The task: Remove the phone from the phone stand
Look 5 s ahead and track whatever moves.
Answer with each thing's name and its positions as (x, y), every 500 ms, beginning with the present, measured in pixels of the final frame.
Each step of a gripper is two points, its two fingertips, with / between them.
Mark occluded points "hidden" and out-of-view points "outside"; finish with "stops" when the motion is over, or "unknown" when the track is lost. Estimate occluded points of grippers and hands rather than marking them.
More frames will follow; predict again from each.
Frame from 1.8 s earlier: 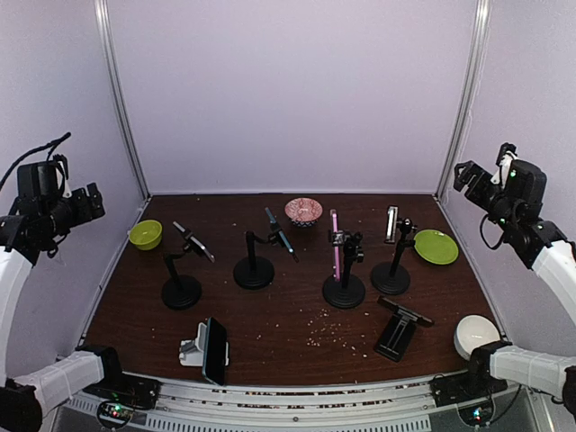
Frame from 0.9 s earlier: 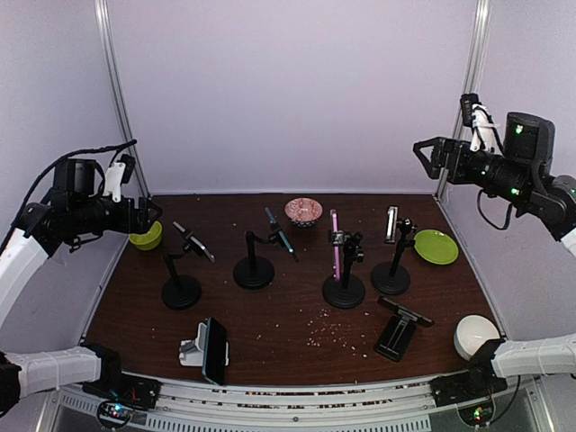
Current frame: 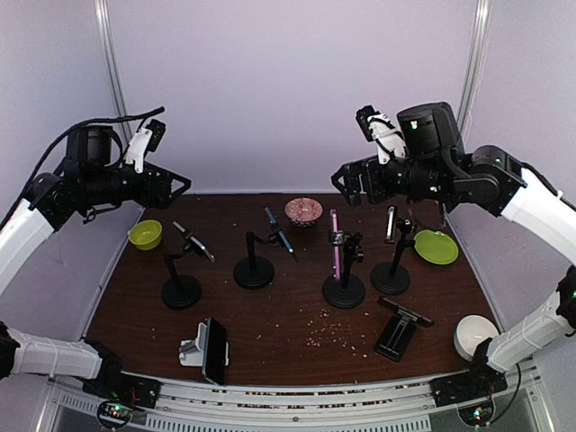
robot's left gripper: (167, 174)/(190, 184) (169, 181)/(192, 192) (159, 182)/(182, 193) (193, 200)/(216, 217) (249, 227)/(271, 250) (251, 223)/(272, 250) (229, 220)/(249, 250) (223, 224)/(242, 254) (216, 218)/(236, 248) stops
robot's right gripper: (334, 179)/(374, 166) (307, 182)/(345, 173) (316, 210)/(349, 201) (340, 207)/(377, 188) (373, 237)/(400, 204) (371, 269)/(382, 225) (349, 266)/(348, 228) (345, 261)/(342, 231) (341, 258)/(338, 232) (338, 255)/(335, 231) (335, 245)/(334, 233)

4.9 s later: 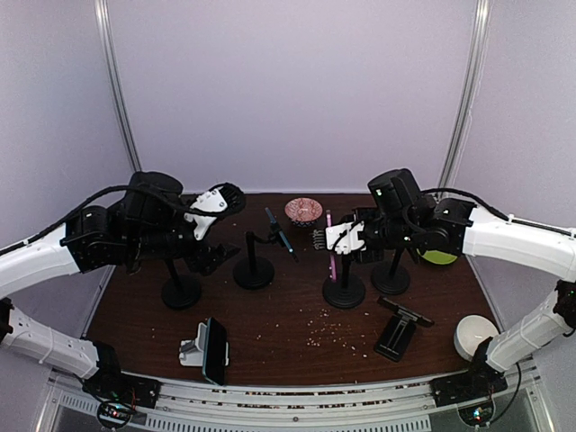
pink-cased phone: (331, 245) (333, 241) (335, 237) (339, 230) (343, 212) (335, 204) (332, 196) (344, 198) (348, 202) (343, 206) (338, 207)
black round-base phone stand: (344, 273) (340, 274) (336, 275) (336, 277) (332, 266) (327, 261) (317, 257) (332, 260) (340, 263) (337, 267) (333, 268)
robot's left gripper: (218, 220)/(238, 249) (219, 219)/(238, 248) (220, 203)/(248, 235) (237, 184)/(270, 215) (262, 188)/(285, 222) (273, 192)/(293, 225) (273, 190)/(292, 224) (266, 189)/(287, 218) (290, 189)/(309, 214) (309, 197)/(327, 221) (314, 195)/(331, 214)
robot's right gripper: (335, 248)/(333, 232) (334, 244)/(334, 231) (339, 237)/(342, 224) (344, 232)/(349, 220) (347, 213)/(354, 206) (342, 207)/(350, 203) (337, 195)/(343, 194) (349, 199)/(356, 199) (362, 202)/(371, 201) (348, 209)/(358, 208) (343, 212)/(353, 211)

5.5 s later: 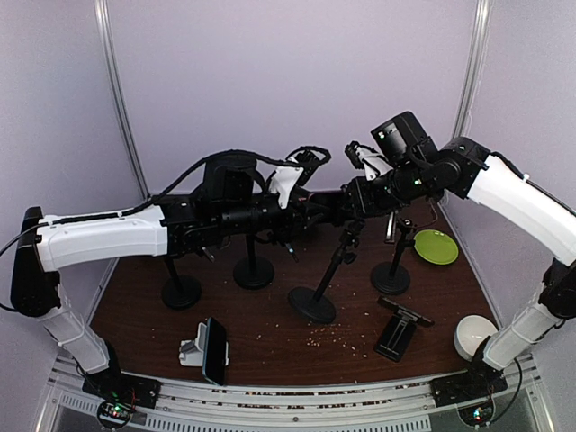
pink-cased phone: (335, 207) (334, 207) (332, 206) (331, 207) (329, 209) (328, 210) (328, 210) (328, 210) (328, 211) (326, 208) (320, 202)
black round-base phone stand: (329, 268) (328, 266) (328, 265) (328, 266) (328, 268) (330, 268) (333, 266) (335, 267) (336, 269) (337, 265) (338, 256)
robot's left gripper: (316, 198)/(327, 211) (320, 201)/(323, 204) (319, 201)/(321, 204) (316, 202)/(319, 205) (316, 203)/(318, 206) (314, 204)/(317, 207) (314, 205)/(317, 208) (313, 206)/(316, 209) (314, 207)/(316, 210) (314, 206)/(317, 209) (307, 201)/(310, 203)

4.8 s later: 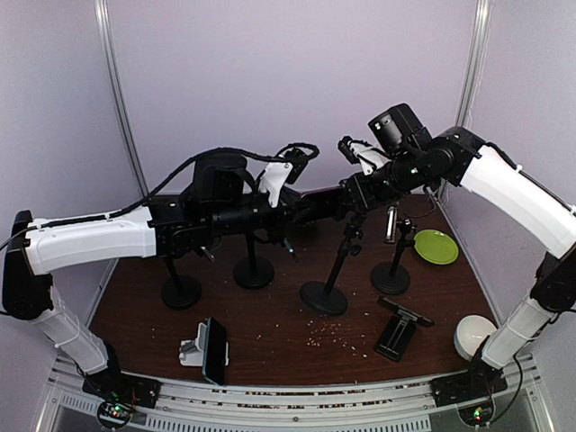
pink-cased phone: (324, 203) (312, 199) (292, 206) (265, 214) (251, 227) (248, 231) (247, 233) (248, 233) (249, 234) (254, 237) (263, 237)
black round-base phone stand: (337, 260) (340, 249) (347, 229) (349, 221) (353, 214) (356, 211) stops
robot's left gripper: (311, 202)/(314, 205) (299, 199)/(302, 202) (278, 202)/(281, 205) (246, 210)/(248, 213) (238, 224)/(241, 227) (236, 228)/(239, 231) (236, 227)/(239, 231) (238, 229)/(240, 233) (238, 229)/(241, 233) (240, 231)/(242, 234) (246, 229)/(248, 232)
robot's right gripper: (343, 203)/(352, 201) (339, 195)/(349, 192) (347, 177)/(357, 174) (349, 170)/(359, 166) (354, 169)/(363, 166) (356, 166)/(365, 164) (354, 173)/(363, 171) (351, 175)/(367, 170) (351, 157)/(378, 151) (351, 154)/(381, 140) (334, 196)/(354, 155)

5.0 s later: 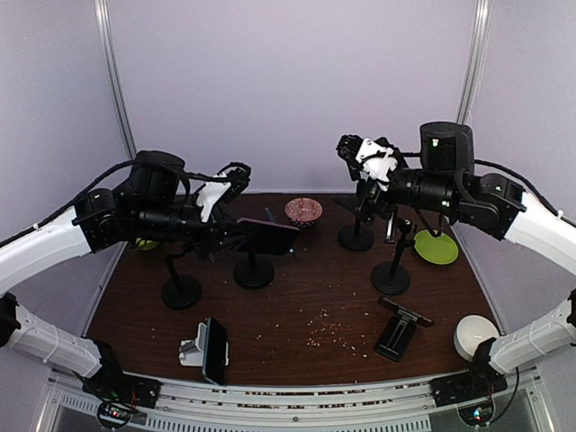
pink-cased phone: (264, 237) (271, 241) (269, 233) (267, 230) (267, 230) (266, 226) (265, 222) (262, 215) (260, 211) (261, 213) (264, 216)
robot's left gripper: (247, 230)/(249, 233) (255, 234)/(257, 237) (253, 225)/(255, 227) (252, 223)/(254, 225) (252, 223)/(254, 225) (251, 222)/(253, 224) (250, 218)/(252, 219) (245, 205)/(246, 206) stops
robot's right gripper: (332, 199)/(351, 156) (305, 234)/(316, 174) (288, 249)/(295, 189) (281, 255)/(288, 195) (278, 256)/(285, 197) (276, 254)/(284, 194) (269, 253)/(278, 195) (254, 252)/(263, 198) (254, 234)/(266, 183) (258, 231)/(265, 193) (259, 234)/(267, 195)

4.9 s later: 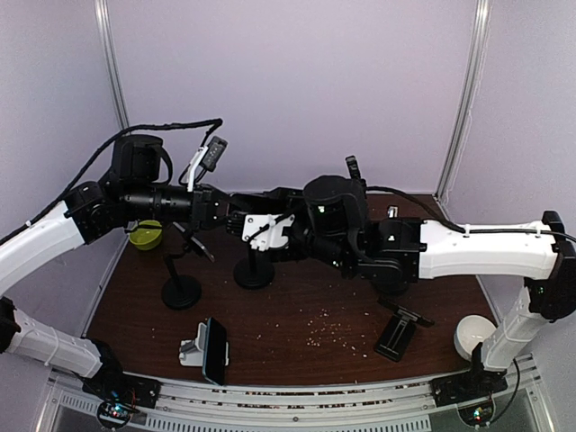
pink-cased phone: (262, 215) (277, 221) (298, 232) (314, 251) (322, 273) (326, 286) (326, 301) (316, 320) (321, 328) (323, 331) (321, 342)
robot's left gripper: (246, 208)/(248, 209) (249, 206)/(253, 210) (239, 195)/(250, 204) (215, 179)/(236, 195) (194, 170)/(219, 189) (181, 166)/(209, 186) stops
robot's right gripper: (259, 233)/(267, 195) (269, 242)/(279, 202) (292, 253)/(304, 213) (308, 272)/(320, 234) (314, 300)/(325, 266) (313, 306)/(331, 279) (312, 313)/(332, 292) (307, 332)/(325, 310) (314, 344)/(331, 322) (316, 346)/(333, 324) (312, 350)/(334, 322)

